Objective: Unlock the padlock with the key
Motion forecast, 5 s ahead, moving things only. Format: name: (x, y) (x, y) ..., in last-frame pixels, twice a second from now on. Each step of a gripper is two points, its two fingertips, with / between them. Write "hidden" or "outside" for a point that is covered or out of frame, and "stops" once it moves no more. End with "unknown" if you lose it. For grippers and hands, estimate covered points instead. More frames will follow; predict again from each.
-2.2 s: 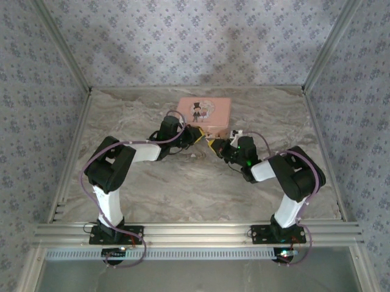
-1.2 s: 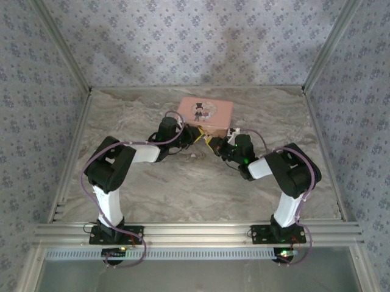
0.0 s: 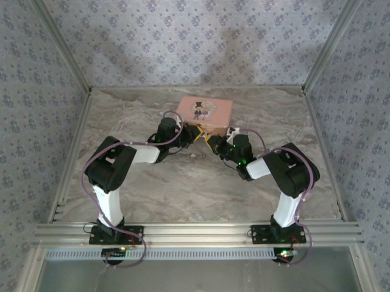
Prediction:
pink tin box: (204, 116) (205, 116) (205, 116) (204, 116) (204, 116) (199, 115) (196, 114) (195, 115) (200, 117) (206, 121) (210, 124)
small metal keys: (205, 136) (204, 136) (203, 136) (202, 136) (201, 136) hidden hidden hidden (205, 142) (207, 144) (208, 147)
robot's left gripper: (202, 132)/(202, 131) (201, 130)/(202, 129) (200, 131)/(200, 130) (199, 131)/(200, 130) (199, 131)/(199, 130) (196, 132)/(197, 131) (196, 131)/(196, 130) (196, 133)/(197, 133) (198, 135)/(199, 134) (204, 140)/(204, 139) (205, 141)/(205, 140)
robot's right gripper: (206, 139)/(206, 139) (205, 137)/(205, 137) (204, 137)/(204, 137) (203, 137)/(203, 137) (202, 136)/(202, 136) (200, 135)/(200, 136) (198, 135)/(198, 135) (199, 137)/(199, 137) (201, 138)/(202, 140) (208, 152)/(211, 157) (212, 150)/(217, 151)

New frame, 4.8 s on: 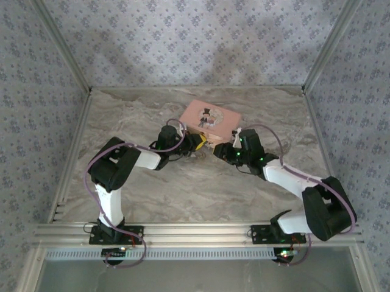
robot's right gripper: (213, 151)/(218, 154) (206, 147)/(215, 145) (206, 148)/(213, 145) (205, 150)/(212, 146) (204, 148)/(210, 144) (205, 146)/(207, 145) (205, 148)/(211, 145) (203, 144)/(210, 141) (201, 146)/(208, 143) (203, 144)/(204, 143) (202, 149)/(209, 146)

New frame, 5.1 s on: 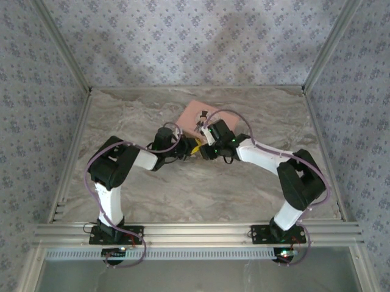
small metal keys: hidden (200, 153) (201, 153) (202, 152) (202, 152) hidden hidden hidden hidden (213, 161) (213, 161)
robot's left gripper: (200, 145)/(200, 145) (192, 151)/(197, 145) (178, 139)/(187, 133) (172, 118)/(182, 113) (177, 119)/(187, 114) (178, 127)/(188, 121) (178, 126)/(188, 121) (177, 126)/(187, 121) (173, 124)/(182, 119) (172, 120)/(181, 114) (172, 119)/(181, 113)
robot's right gripper: (204, 152)/(210, 149) (215, 147)/(223, 146) (220, 145)/(228, 144) (226, 139)/(234, 139) (216, 145)/(225, 143) (201, 152)/(209, 150) (202, 149)/(207, 148) (204, 150)/(205, 150) (209, 156)/(209, 156) (205, 152)/(208, 151) (206, 143)/(212, 141)

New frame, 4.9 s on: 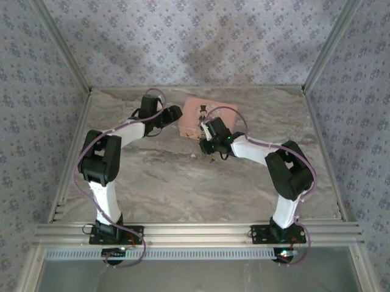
pink tin box: (208, 119) (208, 117) (208, 117) (208, 117) (208, 117) (207, 117) (206, 121) (205, 124) (204, 128) (202, 126) (201, 124)
small blue padlock: hidden (207, 137) (207, 137) (207, 137) (207, 137) (207, 137) (208, 140) (210, 143) (211, 146) hidden hidden
robot's left gripper: (172, 119)/(181, 113) (178, 132)/(188, 127) (191, 141)/(202, 138) (184, 129)/(196, 128) (175, 99)/(187, 96) (182, 110)/(191, 106) (176, 131)/(186, 126) (174, 130)/(184, 125) (173, 128)/(183, 123) (172, 89)/(184, 85) (178, 99)/(190, 96)
robot's right gripper: (203, 146)/(209, 143) (218, 136)/(225, 135) (228, 128)/(237, 128) (234, 132)/(243, 134) (241, 114)/(249, 119) (228, 106)/(235, 111) (217, 108)/(224, 112) (235, 119)/(244, 123) (217, 149)/(224, 153) (211, 145)/(217, 150) (208, 142)/(213, 145)

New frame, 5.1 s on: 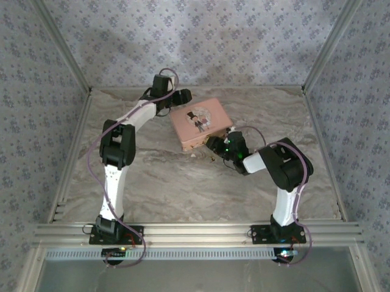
pink tin box: (201, 124) (200, 123) (196, 122) (193, 121) (191, 122) (190, 123) (189, 123) (189, 123) (189, 123) (185, 123) (182, 125)
robot's left gripper: (178, 100)/(190, 96) (180, 101)/(191, 98) (180, 101)/(189, 98) (180, 100)/(189, 97) (179, 100)/(188, 97) (179, 101)/(188, 98) (178, 102)/(188, 99) (174, 105)/(183, 102) stops
robot's right gripper: (207, 141)/(212, 145) (206, 141)/(211, 144) (203, 137)/(208, 140) (199, 138)/(206, 140) (198, 140)/(205, 141) (201, 142)/(202, 142) (208, 146)/(208, 146) (207, 147)/(214, 146) (200, 141)/(207, 140) (198, 137)/(202, 137) (198, 139)/(203, 137)

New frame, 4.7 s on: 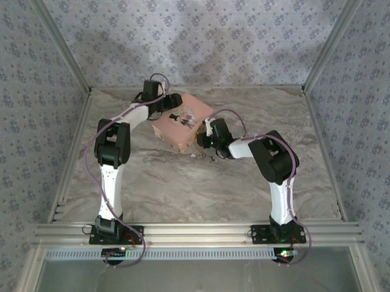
pink tin box: (183, 123) (182, 126) (177, 131) stops
robot's left gripper: (172, 104)/(181, 101) (173, 105)/(182, 101) (174, 107)/(183, 103) (174, 107)/(183, 104) (167, 106)/(176, 102) (157, 112)/(168, 108) (164, 127)/(175, 125) (155, 130)/(168, 128) (120, 133)/(141, 127) (103, 148)/(123, 143) (106, 145)/(127, 141)
robot's right gripper: (198, 137)/(202, 136) (197, 142)/(201, 140) (189, 149)/(192, 146) (183, 156)/(185, 152) (195, 154)/(198, 150) (223, 153)/(227, 152) (225, 161)/(229, 160) (224, 150)/(234, 148) (243, 129)/(266, 130) (263, 144)/(285, 147) (265, 140)/(286, 143)

